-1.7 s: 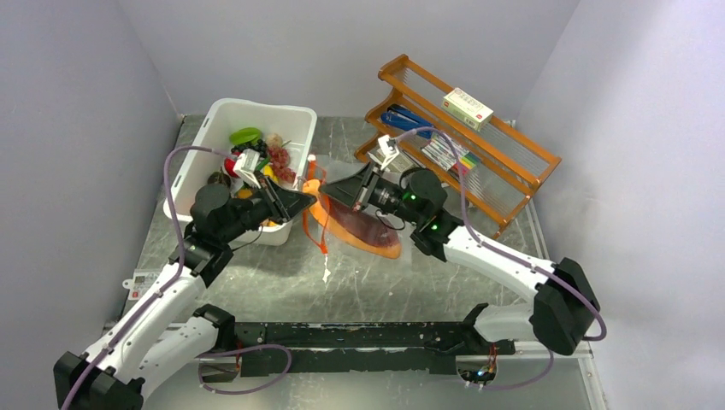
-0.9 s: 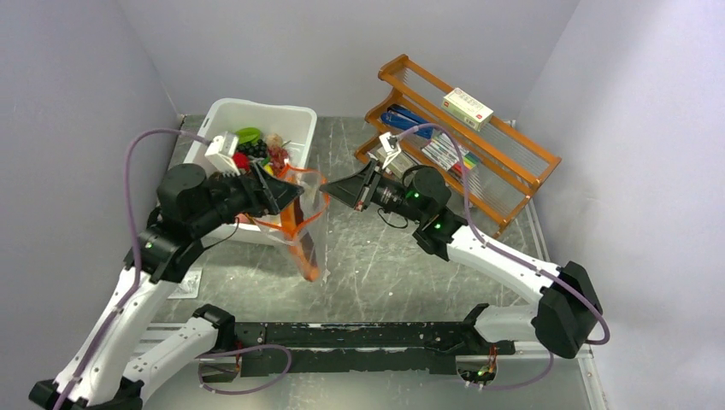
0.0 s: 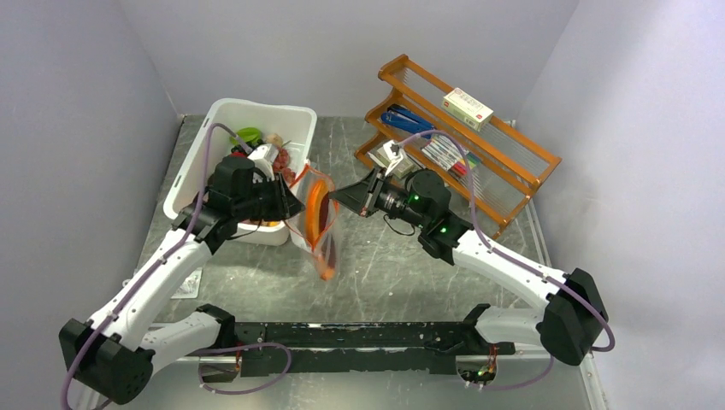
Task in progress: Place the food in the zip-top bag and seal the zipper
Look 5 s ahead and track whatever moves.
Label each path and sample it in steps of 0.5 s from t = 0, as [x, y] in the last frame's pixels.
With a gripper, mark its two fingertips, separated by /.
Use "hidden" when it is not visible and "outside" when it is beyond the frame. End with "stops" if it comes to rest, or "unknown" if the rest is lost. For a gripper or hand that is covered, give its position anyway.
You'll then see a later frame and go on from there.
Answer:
clear zip-top bag with orange zipper: [315, 219] [328, 209] [335, 206] [350, 206] [362, 206] [363, 210] [365, 213] [365, 214] [364, 214] [364, 216] [361, 220]
orange and dark red meat slice: [321, 229] [325, 220] [328, 218] [353, 223] [370, 227] [361, 227] [361, 231] [361, 233] [358, 232] [358, 234] [356, 239]
yellow banana bunch: [263, 196] [263, 196] [263, 196] [263, 196] [263, 196] [263, 196] [263, 196] [263, 196] [263, 196] [263, 195] [263, 176]
robot's left gripper: [299, 206]/[304, 206] [317, 179]/[318, 179] [325, 179]/[327, 179] [316, 178]/[329, 178] [280, 161]/[313, 161] [250, 165]/[272, 162] [256, 170]/[268, 168] [264, 178]/[275, 177] [265, 183]/[277, 181] [267, 182]/[276, 181] [261, 162]/[268, 160]
robot's right gripper: [330, 193]/[331, 193] [362, 181]/[363, 181] [356, 195]/[360, 195] [363, 183]/[364, 183] [370, 189]/[371, 189] [367, 197]/[368, 197] [366, 198]/[368, 197] [366, 198]/[368, 198] [366, 199]/[367, 199] stops

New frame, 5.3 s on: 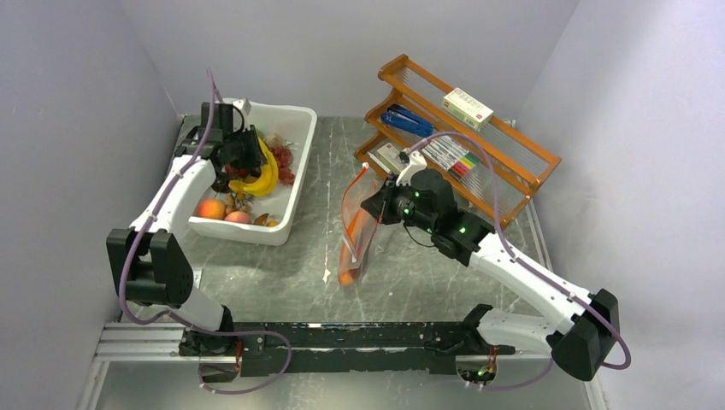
clear zip-top bag with orange zipper: [360, 221] [361, 221] [361, 221] [361, 221] [363, 217] [366, 217] [360, 220] [354, 221] [349, 221] [343, 222] [338, 219]
orange and dark red meat slice: [356, 241] [356, 240] [356, 239] [356, 239] [358, 236] [360, 236] [356, 239] [350, 239] [344, 240] [338, 242] [336, 235]
yellow banana bunch: [261, 173] [270, 178] [277, 183] [273, 185] [271, 186] [268, 180] [257, 176] [266, 176] [293, 187] [317, 197] [325, 193]
robot's left gripper: [260, 163]/[266, 162] [263, 182]/[275, 180] [271, 171]/[291, 168] [269, 162]/[292, 160] [272, 165]/[288, 164] [263, 152]/[281, 150] [247, 146]/[266, 144] [240, 131]/[259, 131] [277, 150]/[285, 151] [301, 162]/[301, 160] [310, 155]/[310, 153]
robot's right gripper: [362, 203]/[364, 203] [361, 204]/[362, 204] [362, 204]/[363, 203] [363, 203]/[364, 203] [364, 201]/[365, 200] [366, 201]/[368, 201] [358, 204]/[360, 204] [357, 204]/[359, 204] [351, 206]/[353, 206] [345, 201]/[346, 200] [337, 195]/[339, 195]

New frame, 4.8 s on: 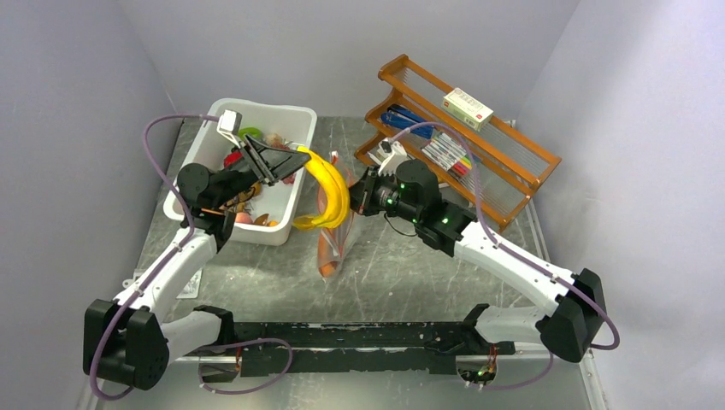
clear zip-top bag with orange zipper: [336, 220] [341, 217] [339, 220] [339, 218] [338, 216] [320, 208] [324, 215] [318, 209] [309, 214] [312, 207] [319, 199]
orange and dark red meat slice: [332, 237] [344, 231] [340, 237] [345, 234] [348, 231] [325, 225] [328, 231] [320, 226] [309, 230] [315, 219] [326, 208]
yellow banana bunch: [328, 194] [318, 190] [318, 198] [317, 204] [316, 204] [306, 188] [305, 183] [295, 172] [290, 164] [286, 172] [287, 189]
robot's left gripper: [311, 156]/[309, 155] [301, 153]/[308, 150] [306, 157]/[318, 155] [307, 167]/[321, 164] [306, 173]/[319, 169] [285, 144]/[297, 142] [284, 145]/[294, 146] [267, 132]/[281, 133] [256, 121]/[268, 123] [258, 137]/[272, 138] [276, 150]/[293, 146]
robot's right gripper: [337, 195]/[339, 195] [339, 193]/[340, 193] [333, 188]/[334, 188] [330, 181]/[332, 181] [327, 177]/[328, 178] [322, 179]/[324, 180] [320, 183]/[321, 183] [317, 180]/[318, 180] [303, 179]/[304, 180] [302, 174]/[303, 175] [296, 165]/[297, 165]

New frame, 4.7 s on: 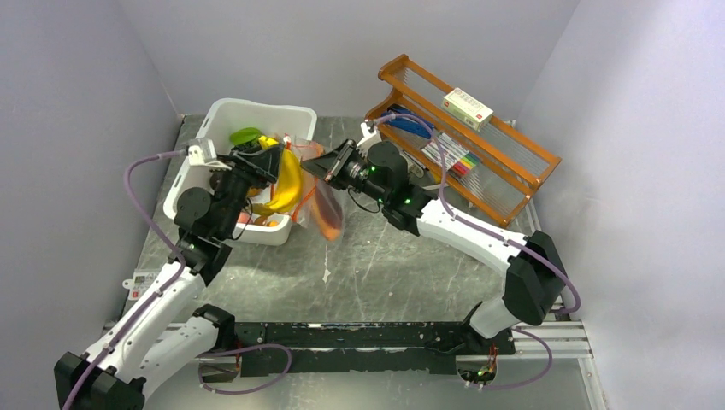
clear zip-top bag with orange zipper: [318, 190] [320, 206] [321, 221] [328, 229] [338, 227] [345, 223] [352, 228] [356, 232] [358, 231] [356, 230] [356, 250]
orange and dark red meat slice: [324, 200] [328, 215] [332, 229] [334, 239] [348, 238] [357, 233] [364, 239] [366, 243] [368, 243] [364, 243] [364, 266]
yellow banana bunch: [283, 180] [291, 197] [298, 212] [305, 218] [319, 218] [327, 217] [331, 220] [334, 220] [337, 214] [336, 215] [332, 236]
robot's left gripper: [264, 145]/[280, 143] [280, 163]/[296, 159] [288, 176]/[304, 171] [295, 179]/[316, 175] [280, 184]/[300, 184] [293, 216]/[309, 217] [314, 220]/[326, 220] [329, 214]/[334, 214] [314, 194]/[316, 194] [298, 202]/[314, 204] [308, 237]/[323, 241]
robot's right gripper: [302, 164]/[303, 165] [296, 175]/[297, 175] [304, 178]/[305, 178] [318, 197]/[319, 197] [334, 199]/[335, 199] [341, 195]/[341, 195] [337, 198]/[337, 198] [334, 201]/[334, 201] [344, 196]/[346, 196] [343, 194]/[344, 194] [340, 215]/[340, 215]

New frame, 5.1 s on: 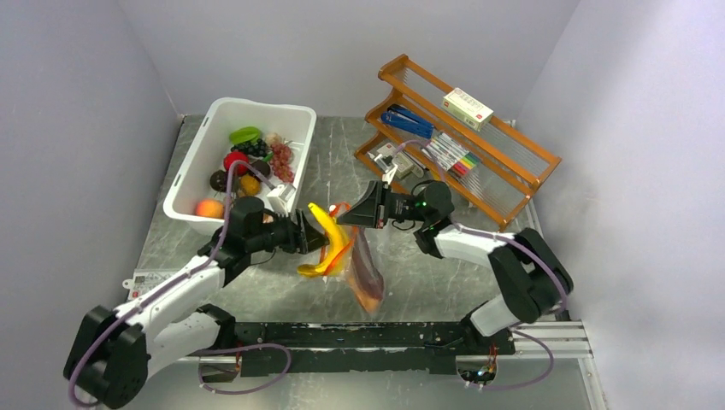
clear zip-top bag with orange zipper: [356, 256] [355, 249] [346, 238] [351, 237] [357, 221] [370, 232] [372, 231] [377, 234] [380, 234] [380, 234] [369, 220]
orange and dark red meat slice: [364, 273] [361, 263] [344, 254] [351, 257] [362, 236] [381, 245] [386, 246] [389, 247] [390, 247] [389, 247] [371, 239]
yellow banana bunch: [331, 242] [330, 232] [346, 233] [351, 226] [354, 221] [363, 225] [365, 226] [367, 231] [369, 232] [370, 231] [366, 216]
robot's left gripper: [314, 237]/[328, 240] [336, 233]/[338, 234] [333, 224]/[334, 225] [334, 225]/[335, 226] [337, 210]/[338, 210] [336, 205]/[337, 206] [326, 229]/[342, 228] [344, 227]/[351, 226] [348, 219]/[350, 218] [348, 217]/[350, 217] [353, 186]/[355, 186]
robot's right gripper: [337, 219]/[337, 219] [337, 218]/[337, 217] [344, 204]/[347, 203] [358, 201]/[359, 201] [363, 191]/[364, 191] [365, 200]/[366, 200] [368, 199]/[369, 199] [364, 209]/[365, 208] [360, 214]/[375, 210] [364, 215]/[380, 209] [368, 191]/[370, 190]

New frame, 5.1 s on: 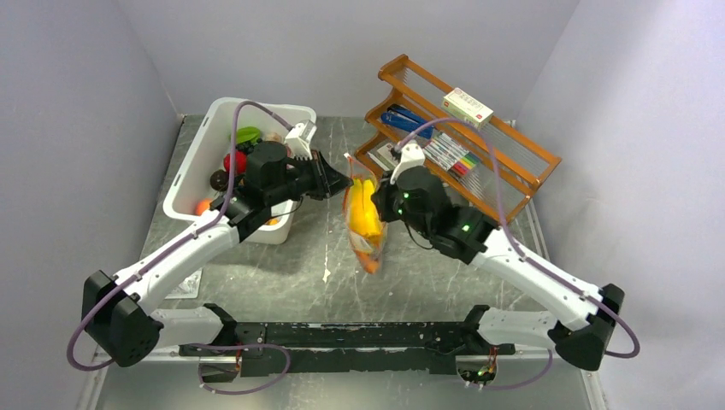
clear zip-top bag with orange zipper: [364, 214] [367, 220] [364, 225] [360, 231] stops
orange and dark red meat slice: [364, 236] [385, 233] [379, 236] [373, 239] stops
yellow banana bunch: [364, 210] [370, 217] [367, 224] [364, 230] stops
dark round fruit: hidden hidden hidden [259, 170] [259, 170] [259, 170] [259, 170] [259, 170] [259, 170] [259, 162] [259, 153]
robot's left gripper: [351, 182]/[353, 182] [343, 180]/[345, 180] [307, 177]/[341, 182] [253, 154]/[287, 154] [241, 162]/[267, 165] [245, 152]/[266, 157] [249, 159]/[271, 165] [253, 166]/[271, 171] [254, 166]/[270, 171] [248, 151]/[265, 154] [255, 152]/[272, 153]
robot's right gripper: [372, 196]/[374, 196] [367, 188]/[369, 187] [367, 201]/[369, 201] [364, 208]/[365, 208] [360, 209]/[361, 209] [364, 207]/[366, 206] stops

